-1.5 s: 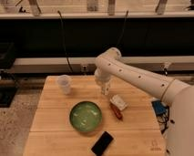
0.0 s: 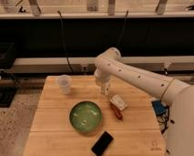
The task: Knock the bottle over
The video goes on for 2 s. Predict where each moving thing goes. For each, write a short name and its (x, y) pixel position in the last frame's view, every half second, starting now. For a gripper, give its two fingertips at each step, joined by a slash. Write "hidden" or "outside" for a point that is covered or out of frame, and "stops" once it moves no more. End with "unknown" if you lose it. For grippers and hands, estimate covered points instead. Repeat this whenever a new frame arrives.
small white bottle: (105, 86) (107, 85) (108, 84) (106, 82) (101, 79)
robot's right gripper: (99, 87)/(98, 87) (100, 86)/(99, 86) (102, 84)/(101, 83) (105, 81)/(104, 81) (109, 79)/(108, 79)

